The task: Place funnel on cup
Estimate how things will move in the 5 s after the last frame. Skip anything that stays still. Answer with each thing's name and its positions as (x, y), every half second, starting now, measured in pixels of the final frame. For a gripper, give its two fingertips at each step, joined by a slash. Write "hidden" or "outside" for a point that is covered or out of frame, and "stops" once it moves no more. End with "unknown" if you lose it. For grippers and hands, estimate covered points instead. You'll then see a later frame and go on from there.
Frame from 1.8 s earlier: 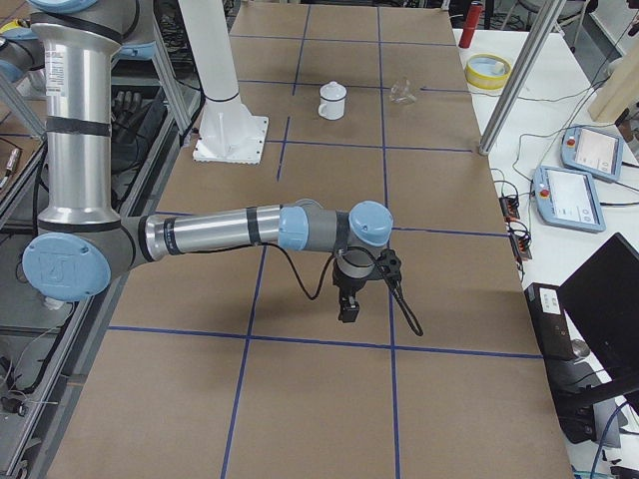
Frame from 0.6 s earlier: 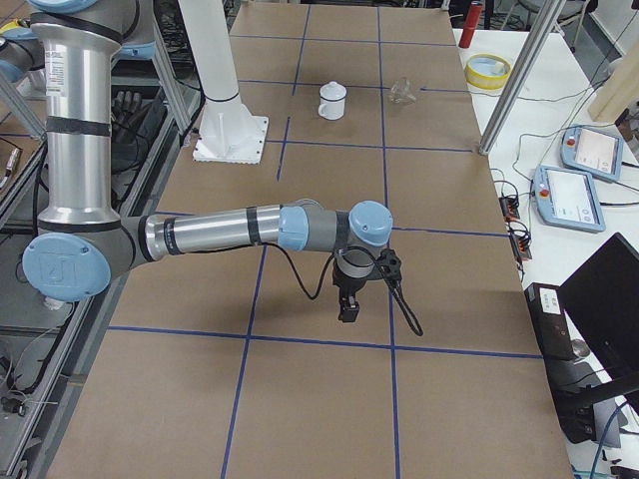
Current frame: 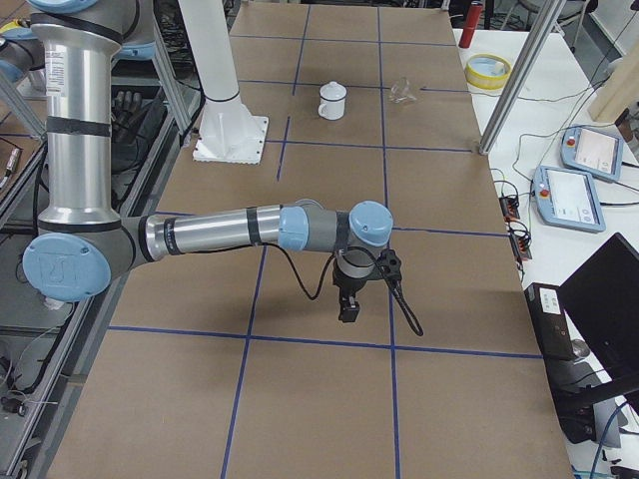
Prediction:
robot's left gripper: outside/(365, 7) (348, 23)/(347, 32) (342, 48)/(340, 59) (341, 64)/(339, 75) (334, 75)/(334, 86) (331, 80)/(332, 91) (330, 82)/(330, 92) (329, 84)/(329, 93) (329, 85)/(329, 93) (329, 87)/(329, 91) (328, 75)/(328, 79)

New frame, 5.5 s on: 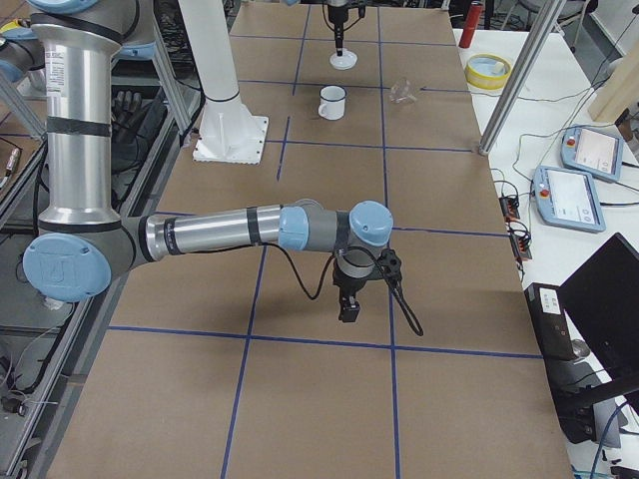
white cup lid: (343, 59) (343, 60) (348, 76) (351, 84) (352, 90) stops
robot's left gripper: (338, 55)/(338, 60) (339, 55)/(338, 60) (344, 72)/(344, 76) (346, 81)/(346, 85) (348, 83)/(348, 89) (353, 72)/(352, 82) (373, 58)/(382, 65) (390, 74)/(406, 74) (392, 87)/(408, 87) (397, 90)/(411, 89) (410, 87)/(412, 86)

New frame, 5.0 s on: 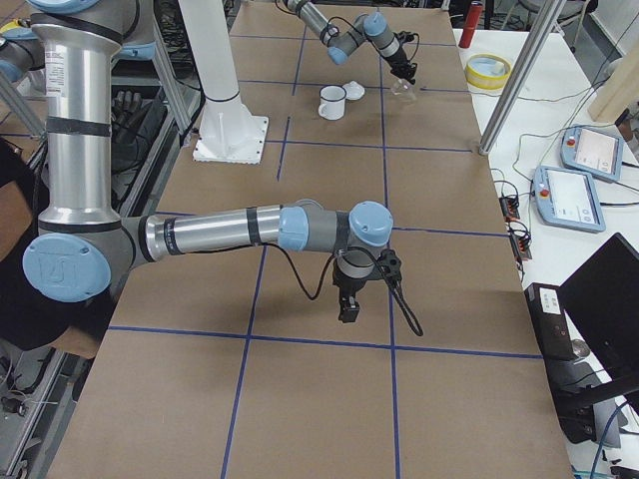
clear funnel: (402, 90) (388, 72) (375, 54) (354, 48) (326, 64) (326, 74) (329, 82) (332, 89) stops
robot's left gripper: (410, 86)/(413, 86) (415, 70)/(417, 70) (395, 49)/(397, 49) (359, 49)/(360, 50) (334, 72)/(334, 73) (335, 82)/(336, 83) (336, 85)/(340, 91) (335, 77)/(344, 89) (366, 42)/(371, 53) (395, 5)/(396, 16) outside

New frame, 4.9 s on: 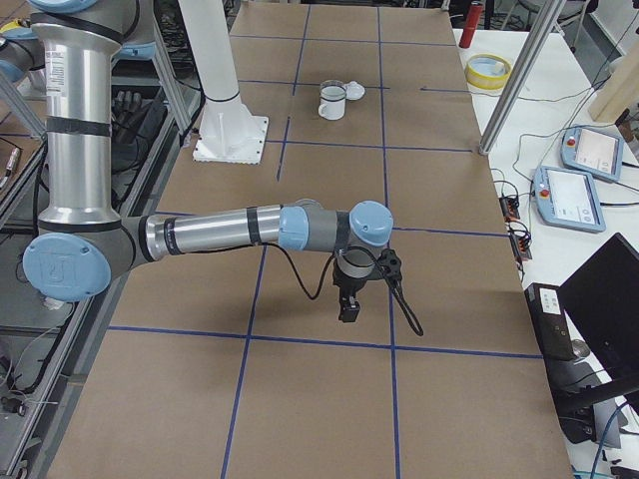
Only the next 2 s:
robot's left gripper: outside/(388, 0) outside outside stops

